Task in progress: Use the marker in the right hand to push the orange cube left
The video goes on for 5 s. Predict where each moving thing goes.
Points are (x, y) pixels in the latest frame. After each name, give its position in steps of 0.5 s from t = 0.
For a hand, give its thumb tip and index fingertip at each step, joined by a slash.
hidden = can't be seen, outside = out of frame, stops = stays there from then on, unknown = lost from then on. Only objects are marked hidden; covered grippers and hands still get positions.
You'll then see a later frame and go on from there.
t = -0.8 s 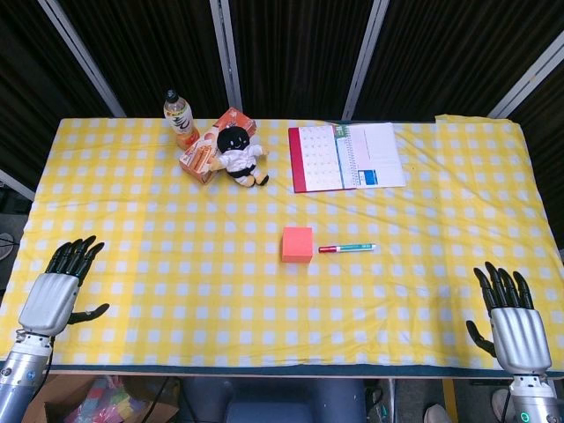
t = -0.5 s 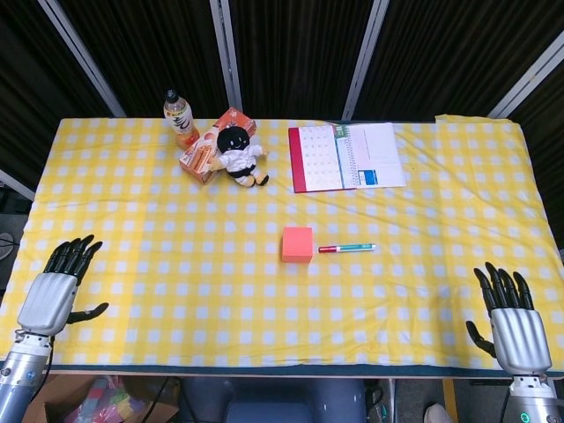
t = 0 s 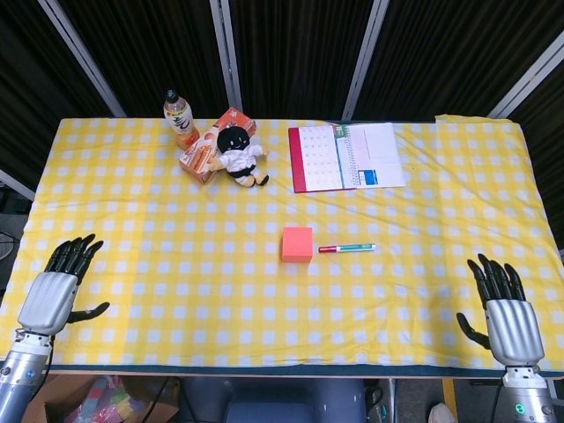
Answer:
orange cube: (297, 245) (297, 245) (297, 245) (297, 245) (297, 245) (297, 245) (297, 245) (297, 245) (284, 245) (257, 246) (265, 247)
marker with red cap: (347, 249) (347, 249) (347, 249) (347, 249) (347, 249) (346, 250) (346, 245) (350, 241) (332, 244) (297, 249) (320, 247)
right robot hand: (458, 314)/(468, 260) (405, 277)/(405, 223) (374, 265)/(371, 220) (354, 258)/(349, 221) (352, 257)/(349, 232) (352, 256)/(351, 244) (353, 249)/(352, 242) (357, 246)/(356, 238) (339, 248)/(338, 241) (304, 252)/(302, 245) (327, 251)/(326, 244)

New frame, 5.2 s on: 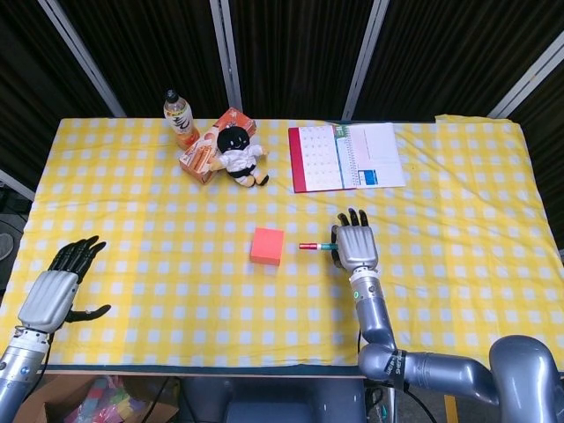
orange cube: (267, 247) (265, 247) (247, 249) (238, 251) (237, 251) (234, 251) (216, 248) stops
marker with red cap: (328, 247) (316, 248) (291, 250) (289, 252) (296, 260) (284, 261) (256, 259) (249, 257) (284, 246) (342, 246) (353, 247)
right robot hand: (335, 250)/(334, 243) (322, 252)/(322, 244) (298, 254)/(297, 247) (295, 255)/(295, 248) (303, 264)/(303, 257) (289, 264)/(290, 257) (263, 262)/(263, 255) (255, 260)/(256, 253) (290, 250)/(291, 242) (349, 250)/(349, 243) (364, 252)/(361, 228)

